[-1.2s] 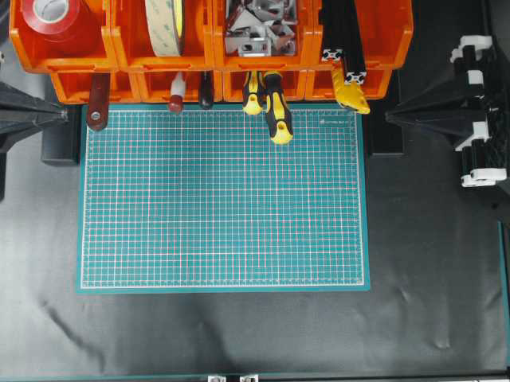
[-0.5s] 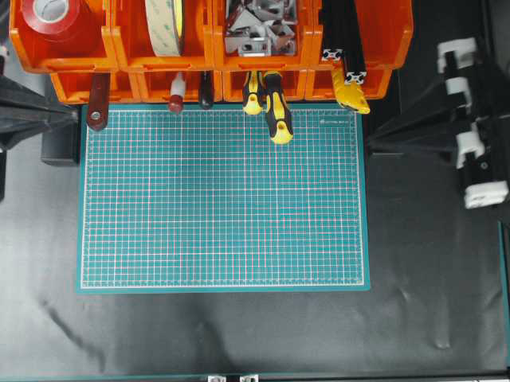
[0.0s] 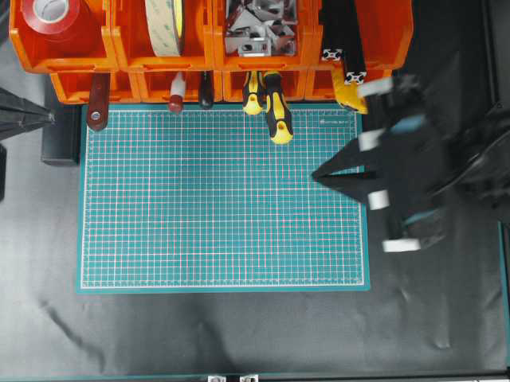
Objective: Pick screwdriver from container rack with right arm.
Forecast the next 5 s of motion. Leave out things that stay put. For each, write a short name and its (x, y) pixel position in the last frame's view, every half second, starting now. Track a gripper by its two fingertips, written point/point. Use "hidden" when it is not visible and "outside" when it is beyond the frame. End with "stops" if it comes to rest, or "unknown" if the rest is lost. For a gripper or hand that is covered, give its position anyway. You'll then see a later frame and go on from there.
large yellow and black screwdriver: (273, 80) (273, 80) (273, 80) (273, 80) (273, 80) (273, 80) (274, 81) (288, 97) (305, 134) (344, 202) (285, 265)
robot's left gripper: (58, 115)/(57, 121) (56, 127)/(55, 134) (56, 130)/(55, 137) (57, 132)/(56, 138) (58, 132)/(56, 139) (56, 131)/(55, 138) (56, 131)/(54, 138) (55, 132)/(54, 138) (55, 132)/(54, 139) (53, 132)/(52, 139) (15, 118)/(14, 125)
robot's right gripper: (317, 179)/(315, 169) (312, 147)/(313, 139) (300, 192)/(305, 161) (290, 181)/(292, 138) (276, 150)/(274, 108) (275, 137)/(275, 103) (273, 130)/(276, 104) (290, 149)/(293, 125) (312, 188)/(318, 165) (348, 262)/(356, 244) (308, 321)/(305, 307)

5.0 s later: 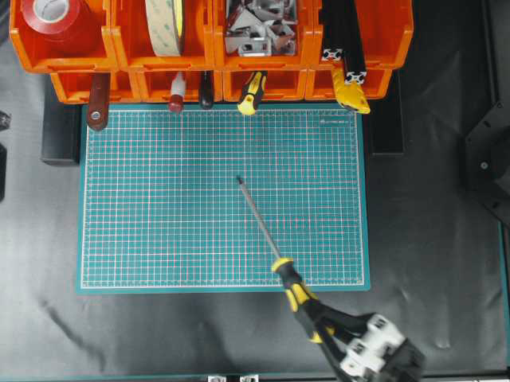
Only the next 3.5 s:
large yellow and black screwdriver: (284, 267) (237, 218) (223, 200) (221, 199) (204, 214) (187, 229) stops
robot's left gripper: (15, 117)/(13, 125) (3, 113)/(1, 121) (8, 116)/(6, 124) (6, 116)/(4, 123) (6, 116)/(4, 123) (7, 117)/(5, 124) (16, 124)/(14, 131) (17, 124)/(15, 131)
robot's right gripper: (308, 321)/(305, 307) (260, 262)/(248, 246) (248, 236)/(235, 219) (248, 241)/(234, 223) (264, 250)/(241, 221) (273, 240)/(256, 199) (272, 255)/(273, 193) (316, 239)/(318, 170)

